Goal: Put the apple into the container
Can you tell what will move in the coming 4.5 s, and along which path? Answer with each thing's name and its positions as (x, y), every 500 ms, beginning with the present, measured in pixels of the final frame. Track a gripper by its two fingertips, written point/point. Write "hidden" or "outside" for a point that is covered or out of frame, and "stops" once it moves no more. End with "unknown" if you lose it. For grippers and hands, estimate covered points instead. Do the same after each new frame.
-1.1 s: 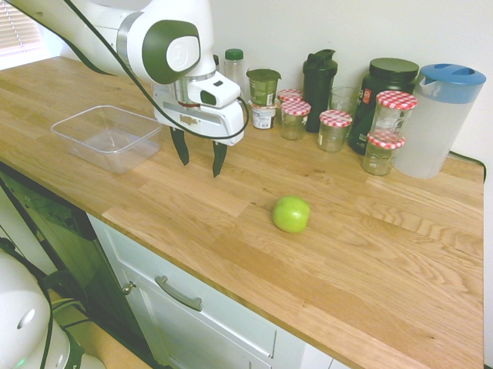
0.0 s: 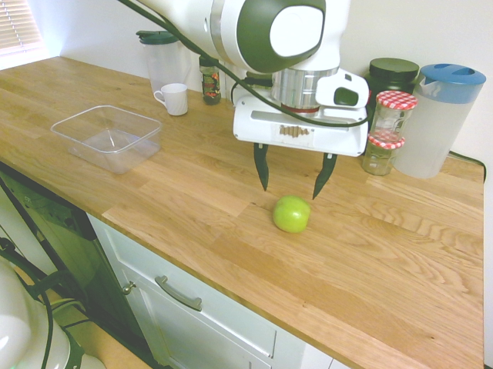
green apple: (291, 214) (292, 214) (294, 214) (293, 213) (273, 187) (165, 100) (86, 94) (117, 121) (117, 129) (115, 138)
robot gripper: (265, 191)/(313, 199) (268, 203)/(314, 211) (276, 214)/(319, 222) (275, 218)/(312, 225) (257, 191)/(290, 198) (150, 103)/(183, 107) (71, 97)/(106, 102) (105, 124)/(134, 129) (106, 127)/(136, 133) (108, 131)/(140, 137)

